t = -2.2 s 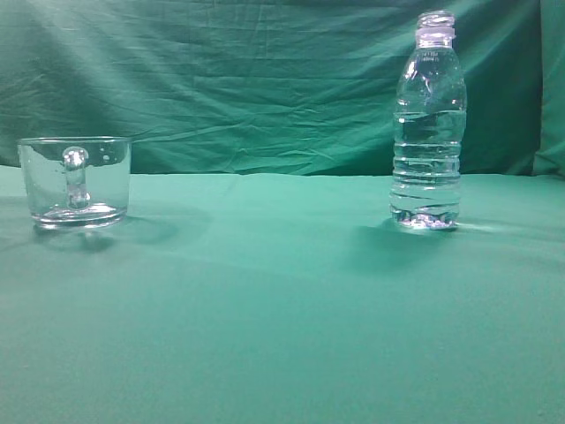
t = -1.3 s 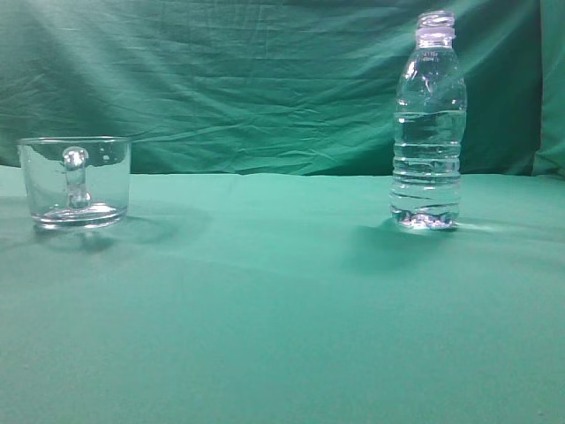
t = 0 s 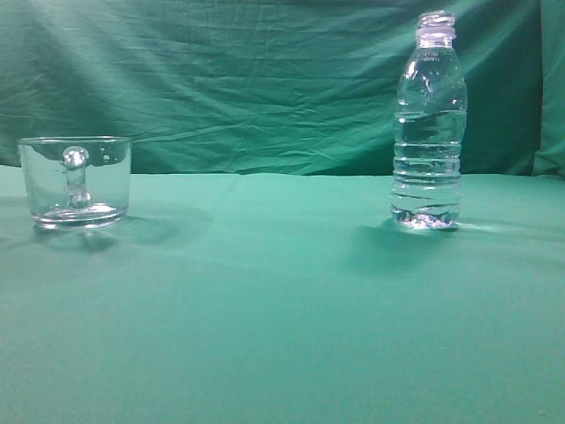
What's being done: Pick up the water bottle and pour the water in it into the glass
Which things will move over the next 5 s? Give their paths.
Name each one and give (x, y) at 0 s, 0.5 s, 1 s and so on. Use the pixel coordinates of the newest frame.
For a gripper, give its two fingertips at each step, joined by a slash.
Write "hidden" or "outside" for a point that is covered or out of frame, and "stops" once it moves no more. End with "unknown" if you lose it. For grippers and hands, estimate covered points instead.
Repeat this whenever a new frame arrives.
clear plastic water bottle: (429, 124) (429, 124) (429, 124) (429, 124) (429, 124) (428, 124) (426, 125) (415, 95) (376, 46) (299, 48) (214, 72)
robot's right gripper: outside outside (493, 50)/(518, 52) (411, 92)/(481, 102) (380, 132)/(445, 140) (374, 157)/(435, 165) (394, 160)/(414, 162) (378, 148)/(398, 149) (347, 75)/(365, 73) (280, 67)/(295, 60) (210, 118)/(221, 107)

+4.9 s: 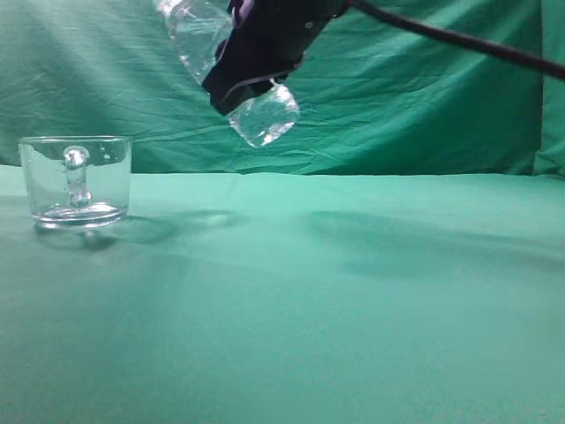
clear plastic water bottle: (222, 64) (192, 98) (171, 83) (167, 81) (175, 80) (187, 80) (189, 78) (186, 73) (184, 69) (184, 71) (185, 75)
robot's right gripper: (220, 109)/(232, 98) (198, 139)/(205, 125) (183, 117)/(187, 101) (182, 113)/(183, 96) (194, 113)/(195, 96) (201, 112)/(201, 95) (202, 111)/(201, 93) (198, 103)/(196, 84) (195, 98)/(193, 79) stops

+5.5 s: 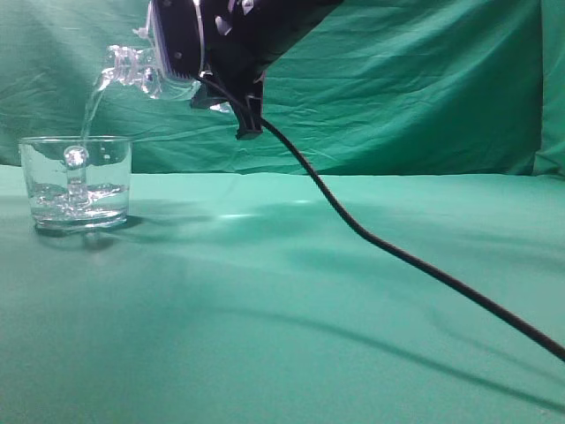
clear plastic water bottle: (186, 78) (216, 61) (239, 38) hidden (510, 18) (475, 50) (466, 78) (457, 105) (451, 124) stops
robot's right gripper: (199, 104)/(195, 88) (210, 122)/(220, 112) outside outside (485, 13)/(504, 15) (432, 128)/(449, 131) (408, 163)/(432, 164) (395, 122)/(448, 126) outside outside outside

